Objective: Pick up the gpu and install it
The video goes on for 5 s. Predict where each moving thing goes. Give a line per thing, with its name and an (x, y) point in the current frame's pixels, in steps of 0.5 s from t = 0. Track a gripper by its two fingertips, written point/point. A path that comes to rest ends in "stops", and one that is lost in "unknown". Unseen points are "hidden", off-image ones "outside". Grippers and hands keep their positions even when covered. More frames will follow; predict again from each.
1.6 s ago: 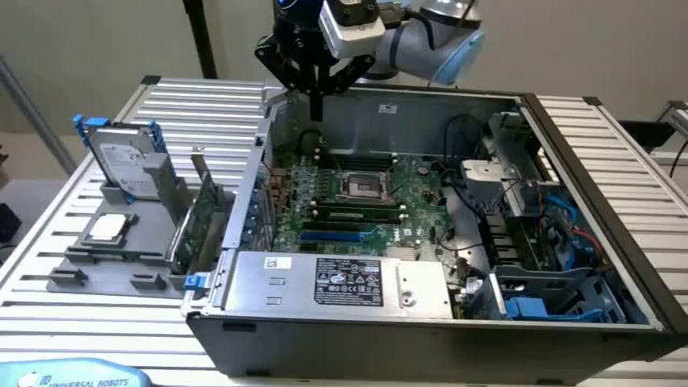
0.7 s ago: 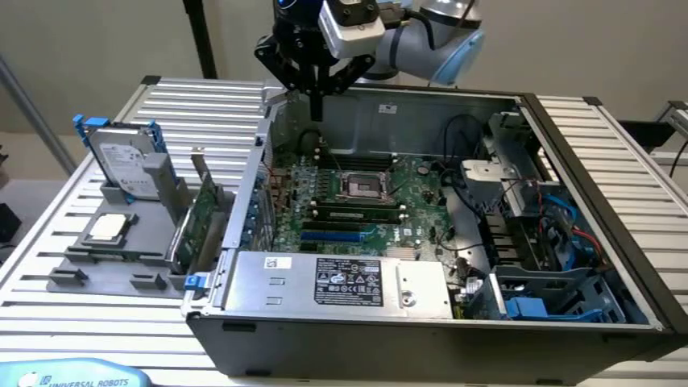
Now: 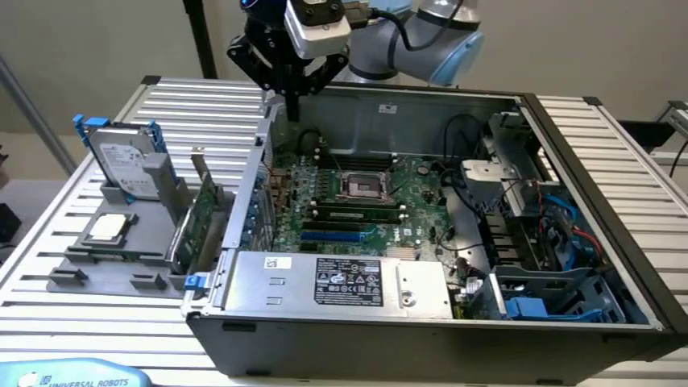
gripper: (295, 119)/(295, 119) (277, 120)/(276, 120) (258, 122)/(257, 122) (238, 124)/(238, 124) (219, 127)/(218, 127) (201, 132)/(200, 132) (183, 137)/(183, 137) (172, 139)/(171, 139) stops

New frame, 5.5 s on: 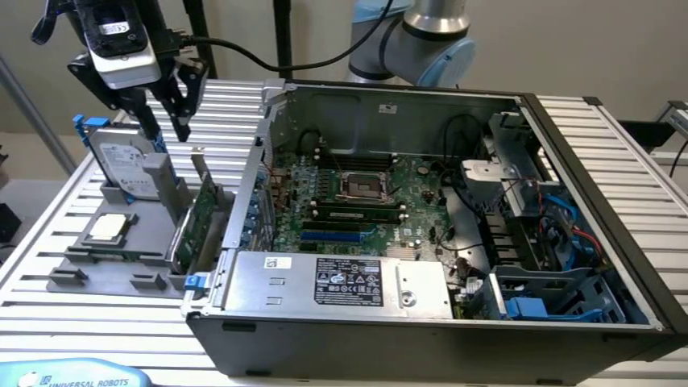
gripper: (184, 140)/(159, 138) (190, 142)/(154, 140) (187, 150)/(152, 148) (185, 161)/(149, 159) (184, 171)/(149, 169) (184, 180)/(149, 178) (186, 188)/(151, 185) (189, 193)/(155, 191) (192, 197)/(158, 196) (194, 201)/(161, 200) (196, 205)/(164, 203)

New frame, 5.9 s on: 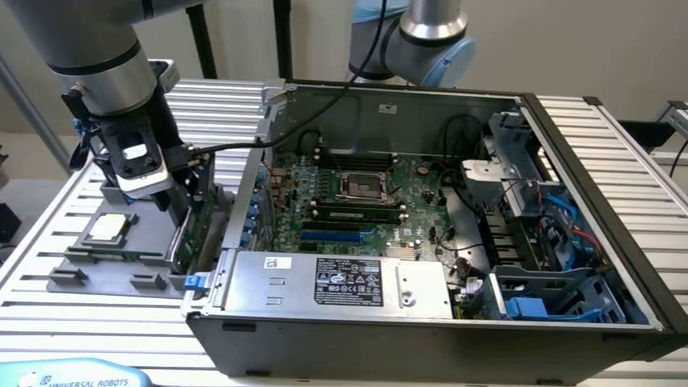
gripper: (200, 211)/(169, 210) (202, 215)/(171, 214) (200, 218)/(170, 218) (202, 221)/(172, 220) (203, 223)/(174, 223) (204, 223)/(174, 223) (204, 223)/(174, 222) (201, 223)/(180, 223) stops

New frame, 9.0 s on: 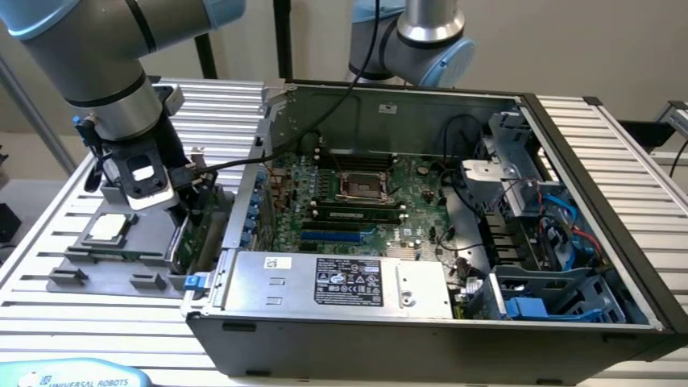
green graphics card: (191, 224) (191, 224) (191, 224) (191, 224) (190, 224) (190, 223) (189, 223) (188, 219) (184, 214) (180, 207) (176, 199)
gripper: (199, 224)/(187, 224) (198, 224)/(187, 224) (196, 224)/(184, 224) (197, 224)/(186, 224) (199, 223)/(188, 224) (199, 223)/(188, 223) (199, 222)/(187, 222) (196, 218)/(185, 218) (193, 212)/(181, 212) (189, 203)/(177, 203) (185, 191)/(172, 191)

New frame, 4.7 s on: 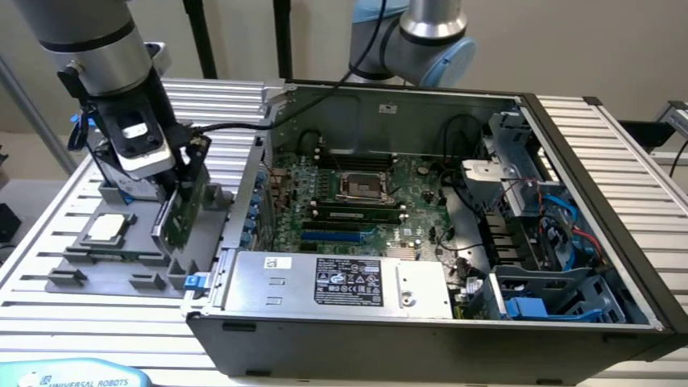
green graphics card: (178, 204) (175, 195) (171, 187) (170, 176) (176, 164) (186, 150) (199, 135) (218, 129) (237, 122) (257, 120) (278, 123)
gripper: (188, 198)/(175, 198) (183, 186)/(170, 187) (180, 174)/(166, 174) (179, 160)/(165, 160) (185, 146)/(171, 146) (197, 130)/(182, 130) (212, 113)/(197, 113) (229, 98)/(213, 98) (250, 96)/(234, 96) (272, 97)/(256, 97) (294, 100)/(278, 100)

